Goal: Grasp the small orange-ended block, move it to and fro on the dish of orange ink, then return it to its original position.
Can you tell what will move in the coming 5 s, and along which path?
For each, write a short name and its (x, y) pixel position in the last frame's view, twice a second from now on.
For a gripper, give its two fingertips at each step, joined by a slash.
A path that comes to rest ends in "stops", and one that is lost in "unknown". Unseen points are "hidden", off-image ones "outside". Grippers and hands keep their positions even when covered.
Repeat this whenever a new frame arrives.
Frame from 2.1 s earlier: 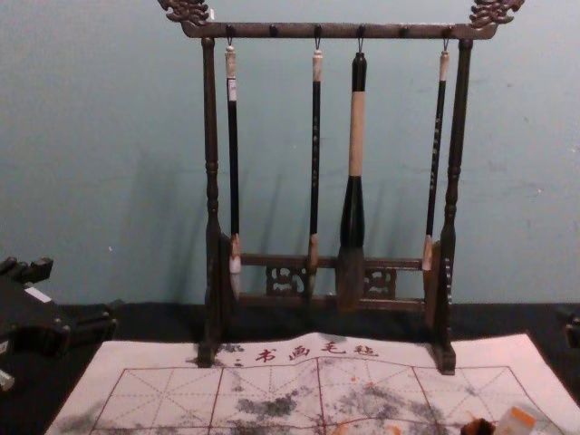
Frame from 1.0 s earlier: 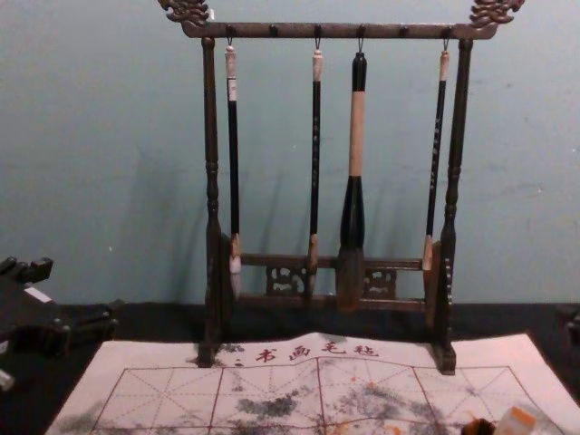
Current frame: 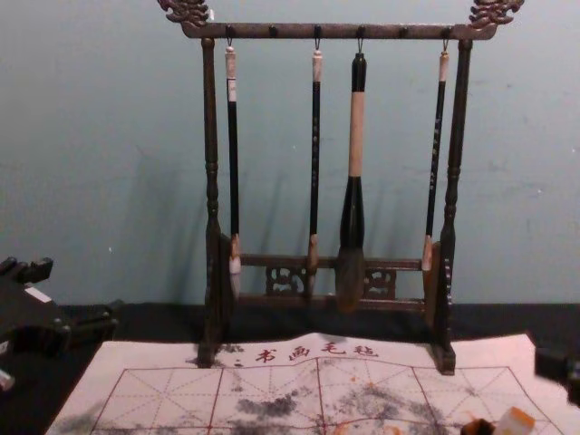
small orange-ended block: (509, 432) (509, 432) (509, 432) (509, 432) (509, 432) (509, 432) (510, 432) (510, 431) (510, 431) (509, 426) (510, 403)
robot's right gripper: (544, 349)/outside (524, 429)/(569, 372) outside/(559, 394) outside/(552, 393) outside/(551, 395) outside/(543, 400) (524, 424)/(536, 411) (530, 421)/(535, 415) (530, 421)/(535, 415) (531, 417)/(536, 411) (535, 384)/(540, 377)

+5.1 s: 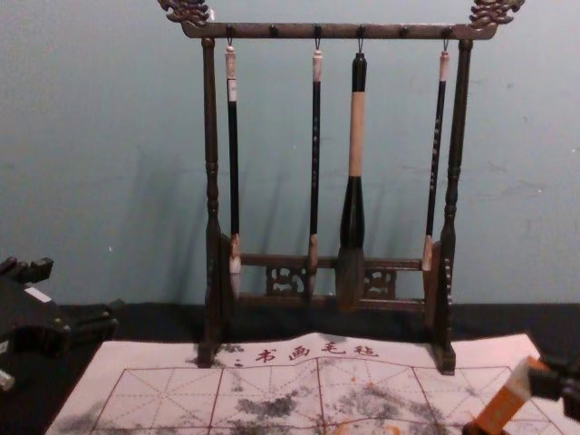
small orange-ended block: (510, 398) (488, 356) (421, 354) (383, 390) (360, 421) (347, 431) (337, 433) (346, 433) (355, 432) (340, 433) (329, 431)
robot's right gripper: (538, 378)/(543, 372) (524, 331)/(529, 324) (451, 322)/(456, 316) (388, 365)/(392, 358) (375, 396)/(378, 388) (362, 415)/(365, 406) (347, 421)/(350, 412) (350, 407)/(354, 399) (369, 412)/(373, 404) (356, 426)/(359, 417) (338, 417)/(341, 408)

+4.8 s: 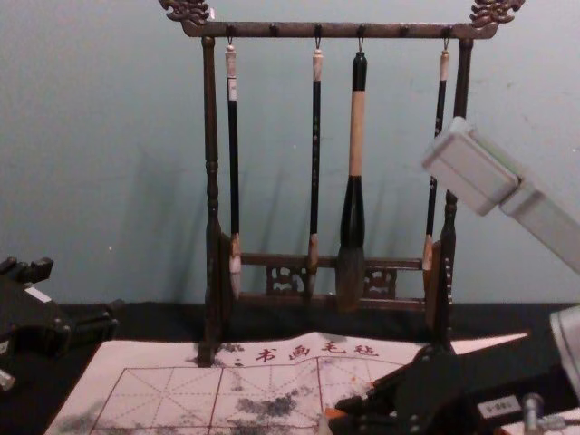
small orange-ended block: (325, 433) (335, 427) (354, 427) (350, 433) (324, 427) (330, 421) (354, 425) (351, 433) (338, 432) (343, 429) (353, 427)
robot's right gripper: (340, 426)/(344, 416) (344, 405)/(347, 397) (365, 405)/(369, 396) (363, 424)/(366, 415) (329, 415)/(333, 406) (335, 389)/(339, 382) (366, 401)/(369, 393) (365, 419)/(368, 410) (347, 422)/(351, 413) (355, 405)/(358, 397) (367, 409)/(371, 400)

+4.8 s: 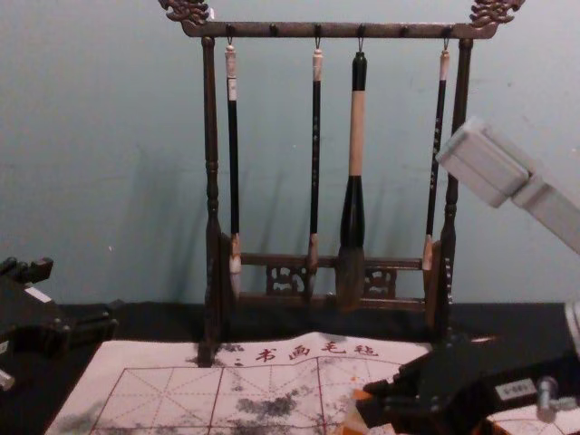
small orange-ended block: (353, 428) (352, 427) (374, 405) (452, 374) (499, 382) (518, 393) (511, 399) (506, 416) (502, 428) (499, 431) (498, 431)
robot's right gripper: (367, 407)/(370, 399) (363, 405)/(367, 397) (380, 383)/(383, 375) (467, 344)/(471, 336) (532, 352)/(537, 345) (537, 367)/(541, 360) (529, 368)/(534, 361) (524, 389)/(528, 381) (515, 408)/(518, 400) (513, 413)/(517, 406) (513, 414)/(517, 407)

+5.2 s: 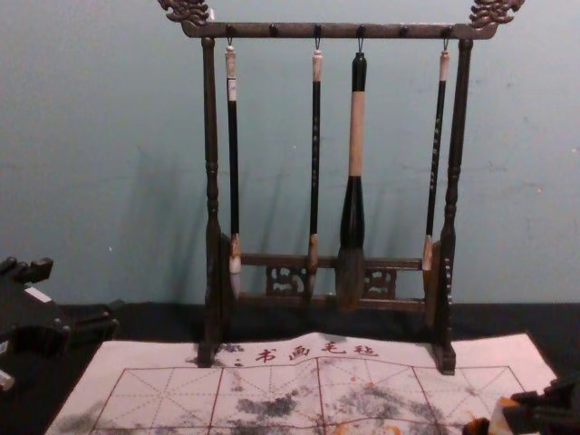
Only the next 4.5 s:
small orange-ended block: (498, 431) (502, 430) (512, 430) stops
robot's right gripper: (513, 413)/(517, 407) (509, 416)/(517, 403) (498, 430)/(521, 391) outside/(528, 383) (501, 350)/(548, 305) (578, 362)/outside outside stops

